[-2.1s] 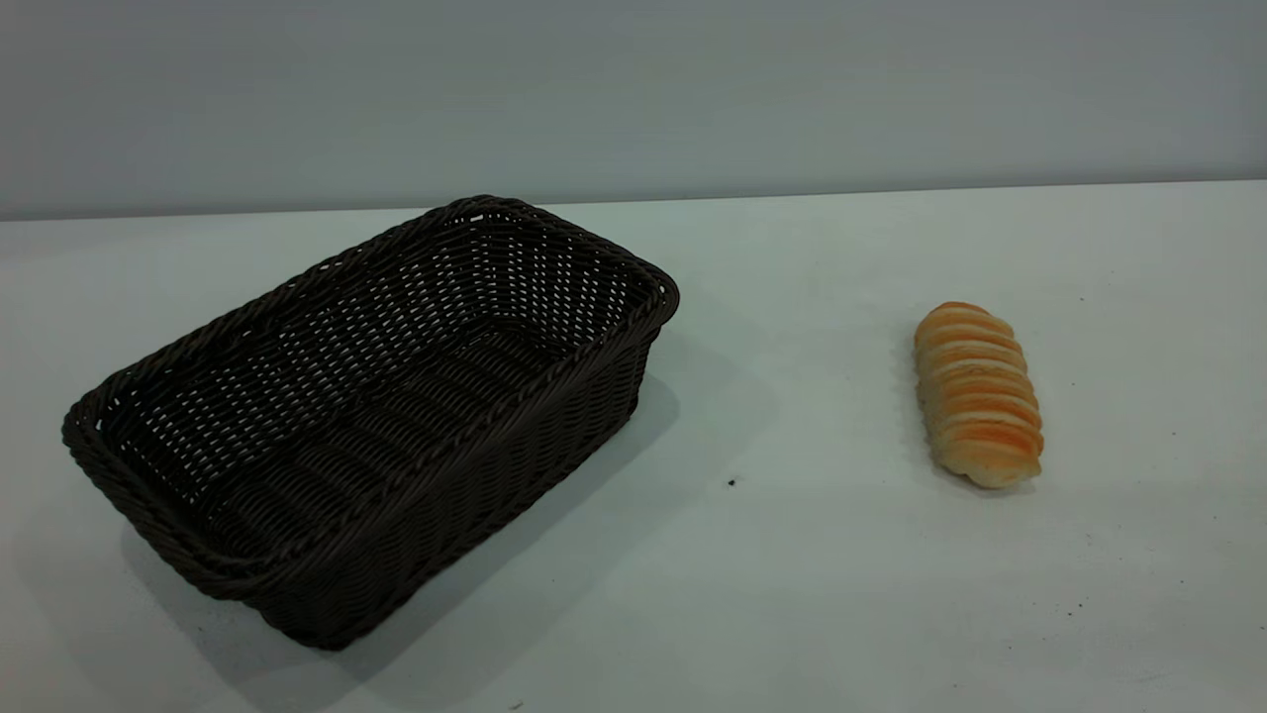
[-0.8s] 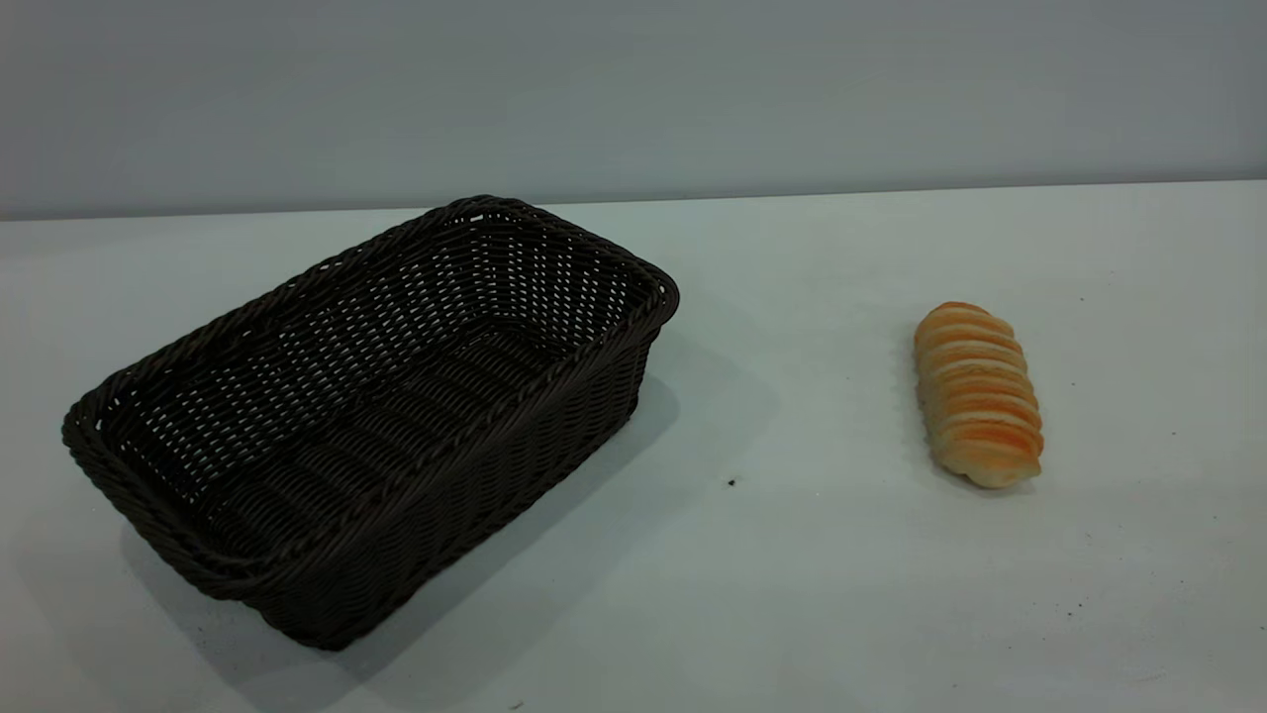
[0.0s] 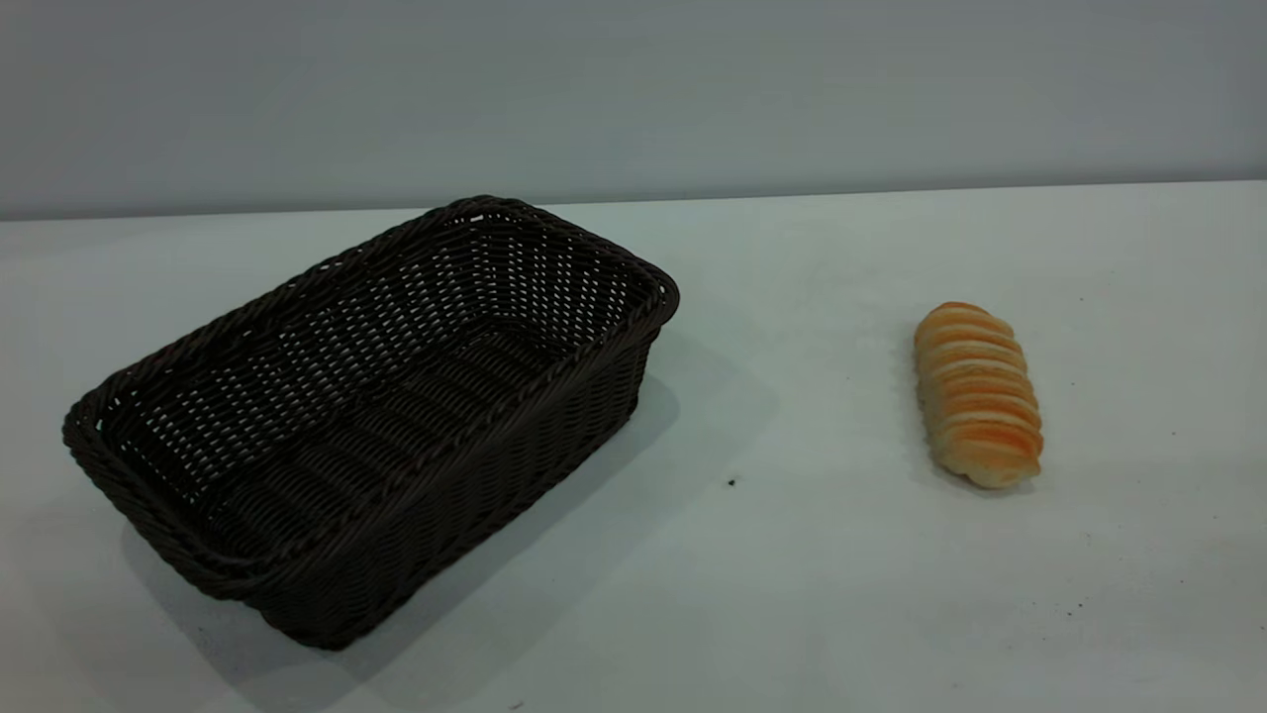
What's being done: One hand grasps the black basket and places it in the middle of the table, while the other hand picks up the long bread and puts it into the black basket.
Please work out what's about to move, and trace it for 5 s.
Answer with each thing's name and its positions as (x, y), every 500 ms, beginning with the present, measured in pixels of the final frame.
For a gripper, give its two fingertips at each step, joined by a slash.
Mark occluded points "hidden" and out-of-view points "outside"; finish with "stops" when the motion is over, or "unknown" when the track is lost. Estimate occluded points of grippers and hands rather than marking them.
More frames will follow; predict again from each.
black wicker basket: (374, 414) (374, 414) (374, 414) (374, 414) (384, 411) (425, 399) (521, 385) (566, 387) (573, 395) stops
robot's left gripper: outside outside outside/(103, 410) (91, 513)/(188, 452) (157, 561)/(237, 494) (224, 516)/(242, 500) (300, 399)/(319, 391) (370, 418)/(387, 411) (355, 423)/(410, 399) (292, 315)/(367, 293) (94, 10)/outside

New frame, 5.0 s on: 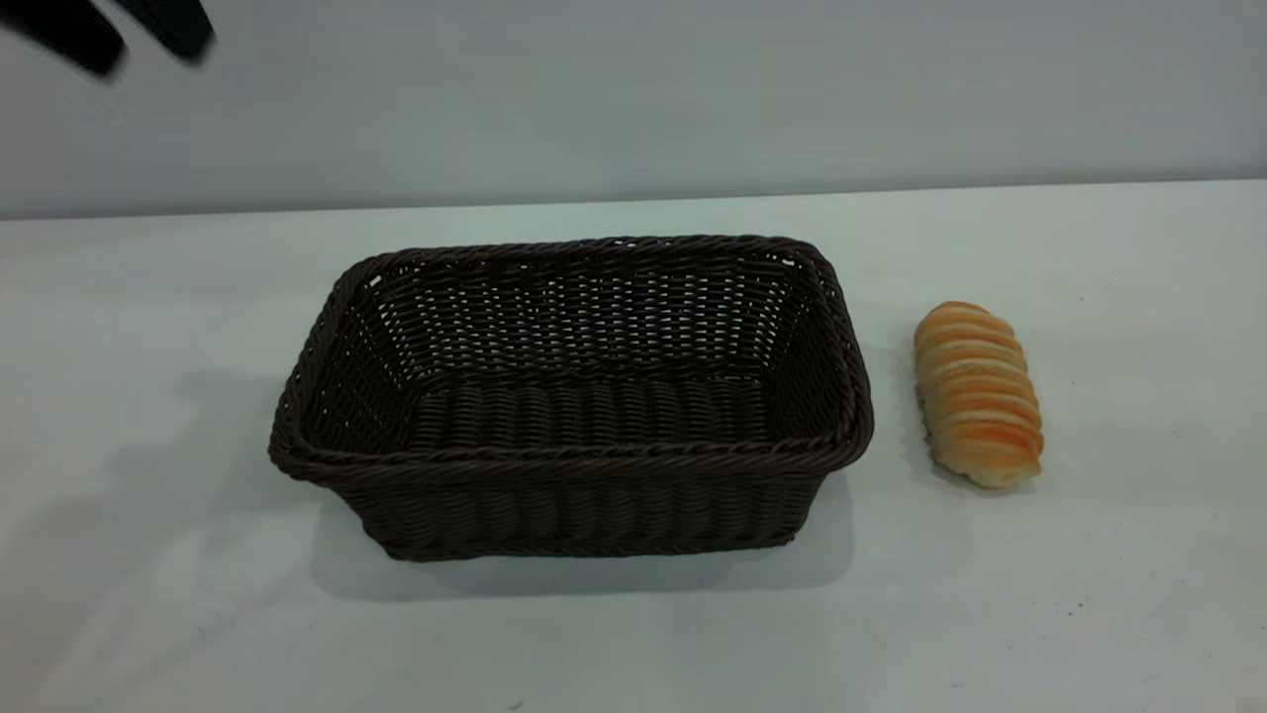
long ridged bread: (978, 394) (978, 394) (978, 394) (901, 397) (800, 400) (699, 404) (685, 412) stops
robot's left gripper: (109, 36)/(203, 19) outside outside outside outside outside outside outside outside outside outside
robot's right gripper: outside (1119, 183)/(1200, 191) (997, 324)/(1061, 328) (990, 398)/(1010, 400) (864, 137)/(868, 138) (713, 214)/(766, 212) (1090, 153)/(1167, 150) outside outside outside outside

